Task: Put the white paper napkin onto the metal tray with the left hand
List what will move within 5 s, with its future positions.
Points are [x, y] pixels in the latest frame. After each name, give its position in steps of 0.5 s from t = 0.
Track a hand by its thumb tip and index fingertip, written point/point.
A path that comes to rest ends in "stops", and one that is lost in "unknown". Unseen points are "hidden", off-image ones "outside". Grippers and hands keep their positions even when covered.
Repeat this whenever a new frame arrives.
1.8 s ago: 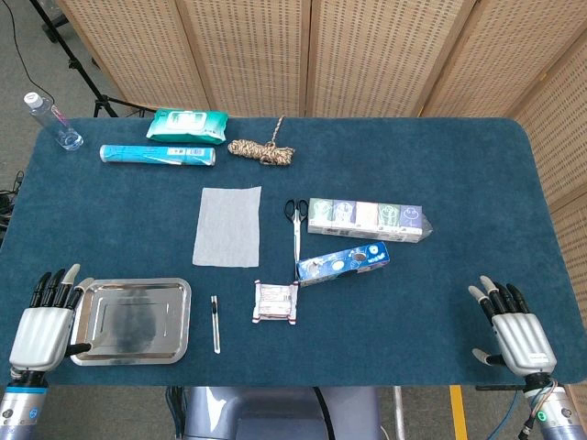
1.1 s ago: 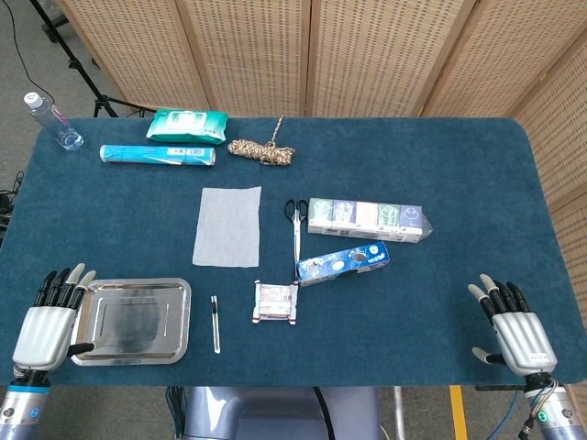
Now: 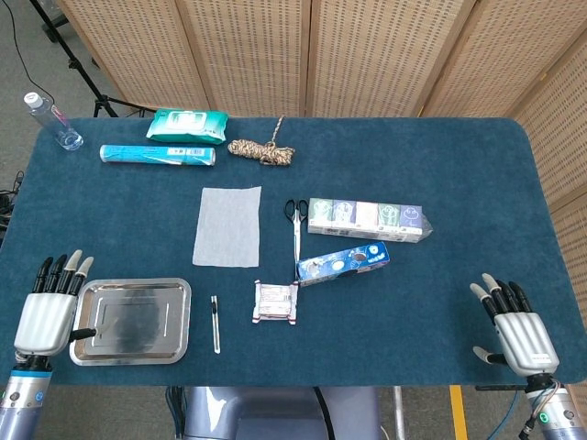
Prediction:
left robot hand: [116, 317]/[93, 258] [135, 297]/[114, 238] [177, 282]/[162, 228] [211, 269]/[203, 222] [227, 267]/[226, 225] [229, 269]/[233, 233] [229, 271]/[236, 238] [229, 271]/[237, 242] [227, 269]/[235, 246] [225, 263]/[230, 251] [220, 254]/[223, 247]
right robot hand: [473, 347]/[471, 284] [472, 347]/[470, 284] [473, 346]/[471, 283] [474, 345]/[473, 282] [476, 343]/[476, 279] [478, 342]/[480, 278] stops

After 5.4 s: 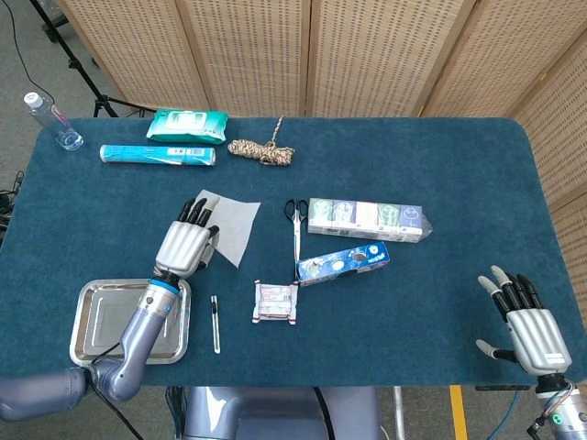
white paper napkin: [222, 226] [213, 240] [209, 257] [207, 277] [195, 301] [179, 320] [165, 332] [153, 334] [139, 336] [126, 335] [122, 332]
left robot hand: [214, 247]/[216, 243] [207, 249]/[210, 246] [204, 263]/[208, 261] [199, 287]/[203, 284] [178, 314]/[184, 310] [155, 335]/[161, 328] [133, 345]/[139, 337] [112, 345]/[117, 340] [96, 346]/[100, 344] [83, 346]/[87, 344] [77, 344]/[81, 342]
right robot hand: [477, 340]/[479, 277] [475, 341]/[477, 278] [484, 336]/[489, 274] [499, 329]/[509, 267] [503, 326]/[514, 263] stops

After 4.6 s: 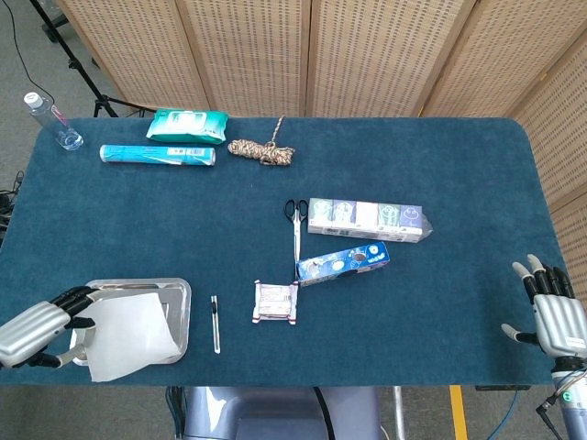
white paper napkin: [126, 335] [121, 331] [116, 329] [116, 328] [134, 314] stops
left robot hand: [83, 346]/[87, 345] [76, 344]/[80, 342] [64, 346]/[71, 337] [61, 344]/[68, 334] [60, 352]/[80, 315] [78, 337]/[96, 315] [105, 341]/[118, 300] [132, 344]/[143, 300] [142, 351]/[151, 307] [142, 357]/[148, 313] [142, 361]/[146, 318]

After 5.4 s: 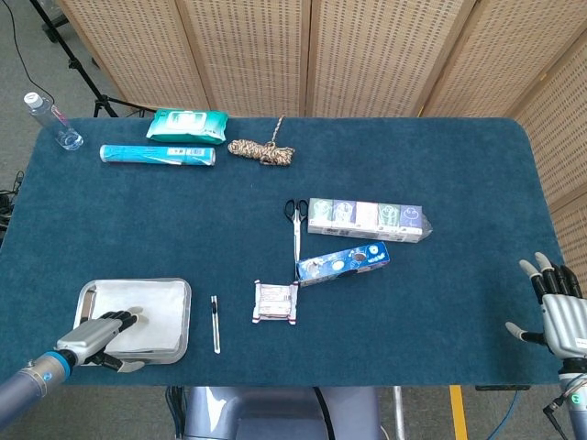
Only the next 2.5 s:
left robot hand: [144, 364]/[148, 321] [145, 368]/[150, 324] [143, 371]/[148, 327] [145, 357]/[149, 302] [135, 324]/[128, 260] [119, 315]/[94, 252]
right robot hand: [506, 323]/[520, 260] [506, 323]/[521, 260] [506, 323]/[521, 260] [506, 323]/[521, 260] [498, 326]/[511, 263] [489, 332]/[497, 268]

